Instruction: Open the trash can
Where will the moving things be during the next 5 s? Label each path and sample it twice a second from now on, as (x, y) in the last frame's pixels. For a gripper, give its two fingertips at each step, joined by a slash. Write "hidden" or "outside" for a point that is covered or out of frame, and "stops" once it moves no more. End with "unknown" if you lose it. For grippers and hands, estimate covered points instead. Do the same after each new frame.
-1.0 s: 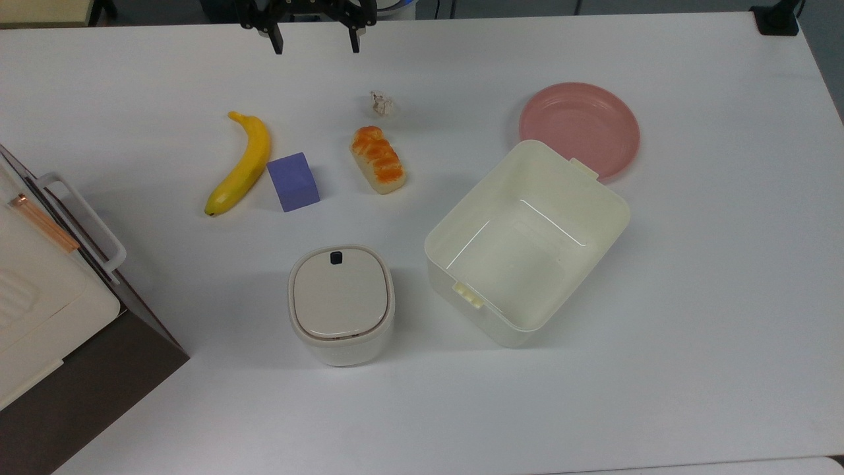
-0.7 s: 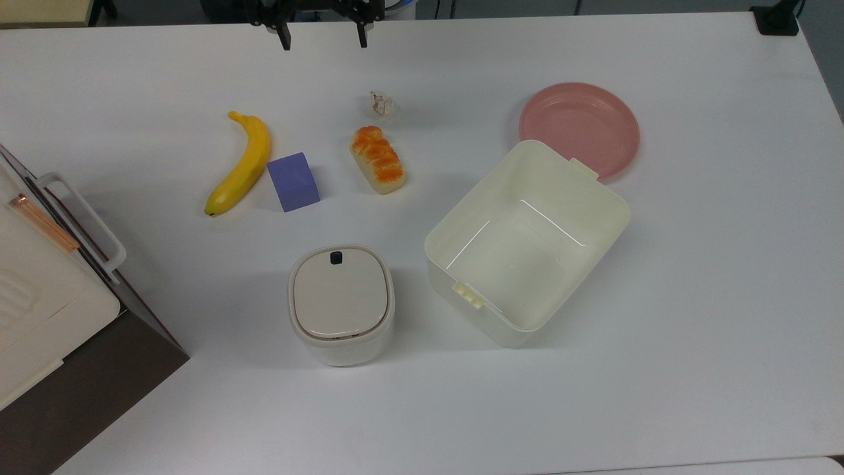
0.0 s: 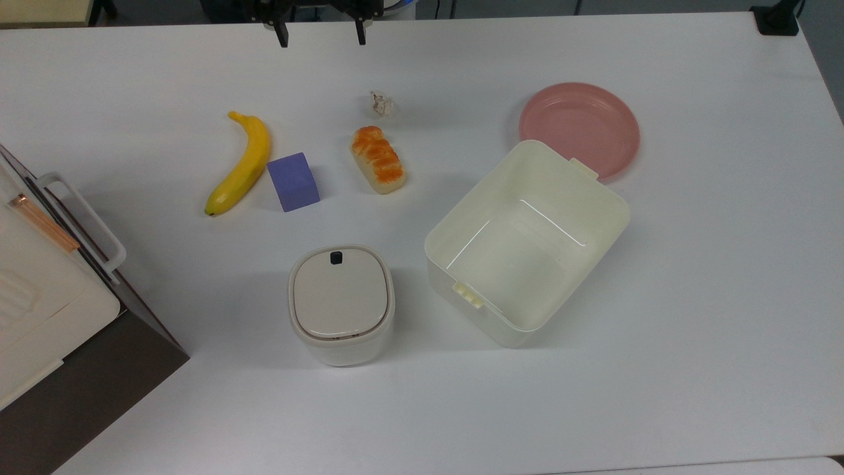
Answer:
black robot gripper: (283, 46)/(361, 44) (285, 47)/(360, 45) (284, 46)/(361, 44) (283, 46)/(361, 44) (286, 58)/(364, 56) (295, 99)/(364, 99) (320, 173)/(348, 174) (333, 236)/(346, 237) (343, 280)/(349, 280) (345, 291)/(351, 291) (345, 296)/(352, 296)

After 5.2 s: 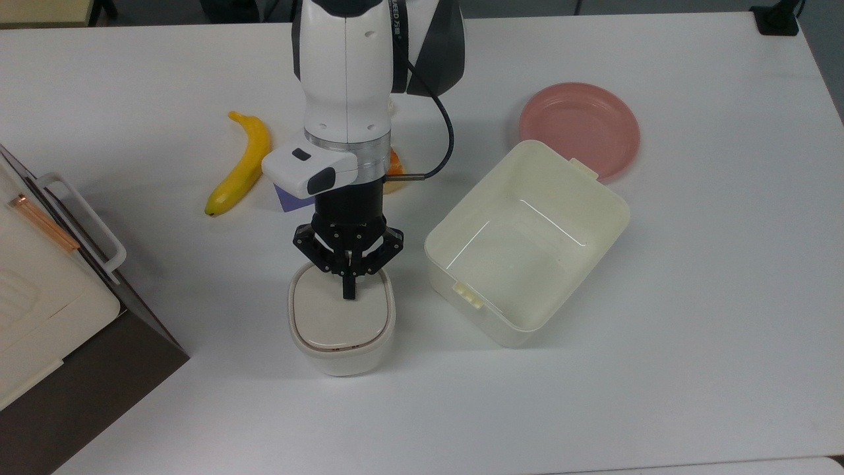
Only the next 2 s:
black robot gripper: (346, 298)/(352, 298) (346, 298)/(352, 298) (331, 251)/(353, 251) (302, 165)/(359, 169) (285, 120)/(365, 129)

